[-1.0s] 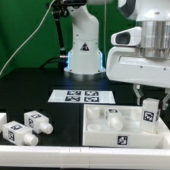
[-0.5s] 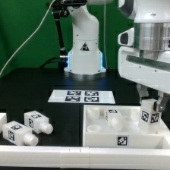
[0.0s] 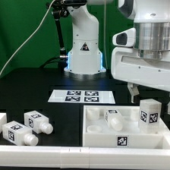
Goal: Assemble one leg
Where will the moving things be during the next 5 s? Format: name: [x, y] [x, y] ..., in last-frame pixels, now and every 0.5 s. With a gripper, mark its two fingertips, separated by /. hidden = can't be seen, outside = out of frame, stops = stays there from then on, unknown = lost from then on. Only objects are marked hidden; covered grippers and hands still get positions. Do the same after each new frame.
gripper: [141, 104]/[165, 111] [136, 107]/[168, 109] [138, 108]/[168, 107] [145, 108]/[159, 108] [145, 107]/[159, 109] [147, 106]/[158, 110] [142, 105]/[162, 112] [136, 106]/[168, 111] [135, 110]/[166, 109] [139, 111]/[158, 109] [142, 110]/[156, 110]

